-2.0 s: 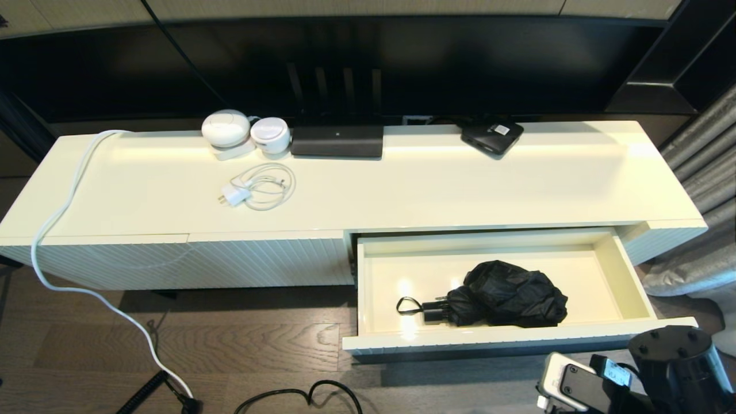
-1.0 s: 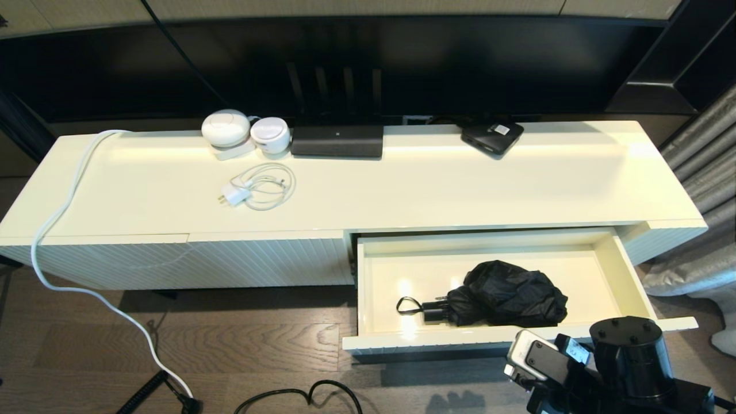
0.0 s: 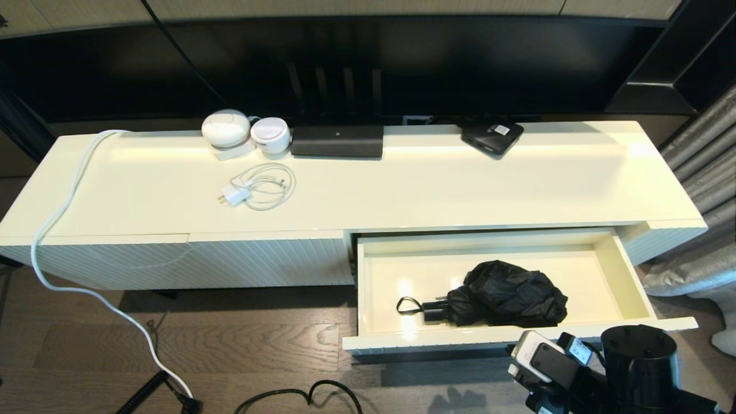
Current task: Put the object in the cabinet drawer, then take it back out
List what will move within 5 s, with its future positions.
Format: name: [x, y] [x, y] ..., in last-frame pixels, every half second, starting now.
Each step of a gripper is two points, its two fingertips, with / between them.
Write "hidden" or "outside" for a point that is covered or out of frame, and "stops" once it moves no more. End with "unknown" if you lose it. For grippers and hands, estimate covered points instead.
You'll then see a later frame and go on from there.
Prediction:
cream cabinet drawer: [501, 293] [499, 288] [498, 284] [496, 277] [493, 269] [490, 260] [488, 250] [485, 242] [483, 235] stops
black folded umbrella: [500, 296] [497, 290] [496, 286] [494, 279] [491, 269] [488, 258] [484, 245] [480, 237] [477, 230] hidden hidden
robot's right gripper: [514, 343]/[515, 342] [508, 333]/[509, 332] [508, 327]/[509, 326] [505, 319]/[506, 318] [498, 304]/[498, 303] [488, 289]/[489, 288] [483, 272]/[484, 272] [484, 257]/[484, 256] [482, 248]/[483, 247] [478, 240]/[479, 239] [485, 249]/[486, 249]

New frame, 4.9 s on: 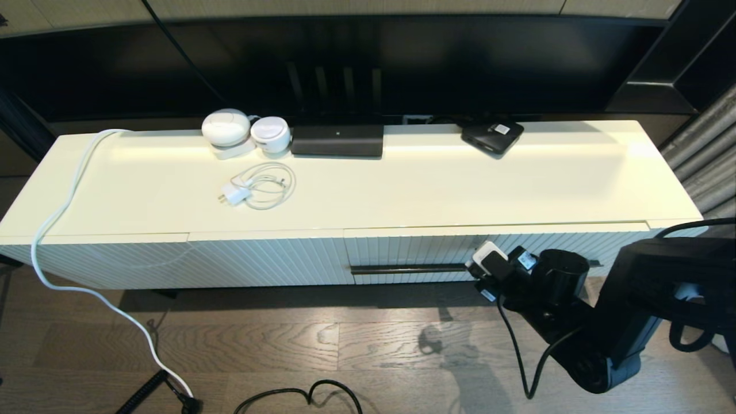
robot's right gripper: [481, 243]/[482, 242] [502, 249]/[503, 249] [574, 235]/[575, 234] [696, 307]/[698, 306] outside outside [722, 392]/[723, 391] [697, 378]/[698, 376] [640, 332]/[641, 330] [614, 317]/[614, 315] [564, 323]/[564, 321]

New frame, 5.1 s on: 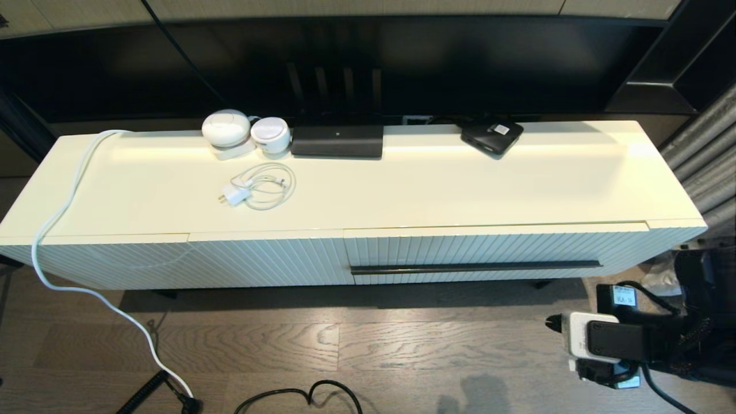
robot's right gripper: [554, 314]/[554, 312] [545, 293]/[545, 291] [535, 298]/[535, 296] [530, 302]/[530, 300] [528, 317]/[532, 287] [514, 334]/[518, 286] [496, 335]/[501, 284] [496, 331]/[495, 279] [485, 323]/[485, 273] [482, 314]/[481, 267] [479, 305]/[480, 259]

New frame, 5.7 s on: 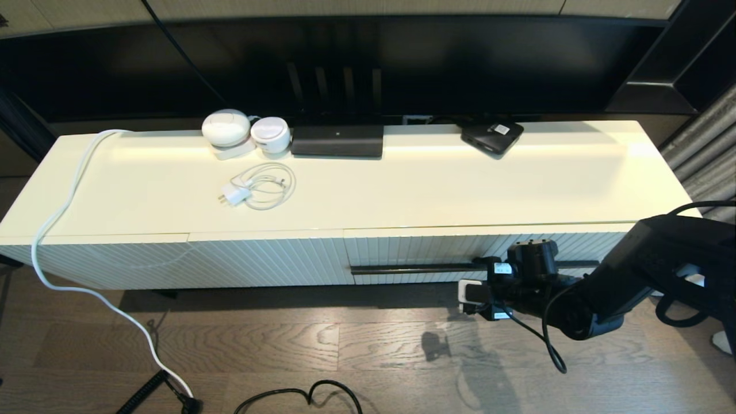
cream cabinet drawer: [481, 230] [481, 231] [482, 232] [485, 240] [487, 248] [489, 254] stops
robot's right gripper: [477, 298]/[479, 253] [475, 302]/[476, 259] [477, 311]/[477, 267] [486, 329]/[485, 281] [494, 346]/[491, 296] [507, 354]/[502, 299] [553, 367]/[553, 299] [633, 402]/[638, 315] [663, 369]/[670, 328] [648, 332]/[648, 330] [585, 269]/[585, 267]

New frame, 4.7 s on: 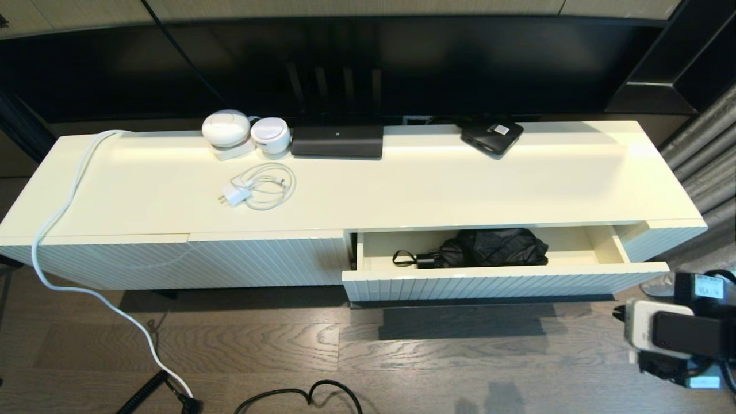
cream cabinet drawer: [489, 254] [489, 254] [489, 254] [489, 254] [489, 254] [489, 256] [490, 260] [492, 265] [497, 282] stops
black folded umbrella: [486, 250] [486, 250] [486, 250] [486, 250] [486, 250] [487, 251] [488, 256] [489, 263] [496, 284] stops
robot's right gripper: [620, 305]/[620, 303] [558, 248]/[558, 247] [534, 238]/[535, 236] [529, 244]/[529, 242] [520, 246]/[521, 245] [518, 249]/[518, 248] [518, 263]/[518, 261] [526, 282]/[526, 280] [545, 313]/[545, 312] [557, 332]/[557, 330] [600, 332]/[600, 330]

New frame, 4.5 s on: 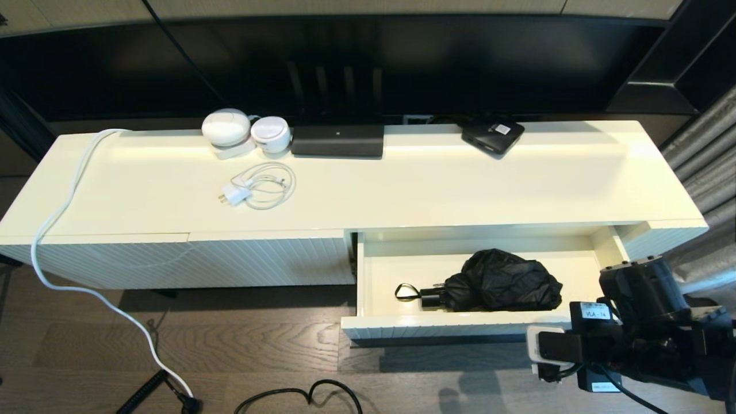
robot's right gripper: [558, 330]/[558, 328] [605, 334]/[605, 332] [679, 357]/[679, 355] [705, 351]/[705, 349] [665, 311]/[665, 309] [600, 278]/[599, 276] [554, 264]/[554, 263] [529, 260]/[529, 258] [518, 261]/[518, 259] [526, 267]/[520, 233] [521, 268]/[513, 222]

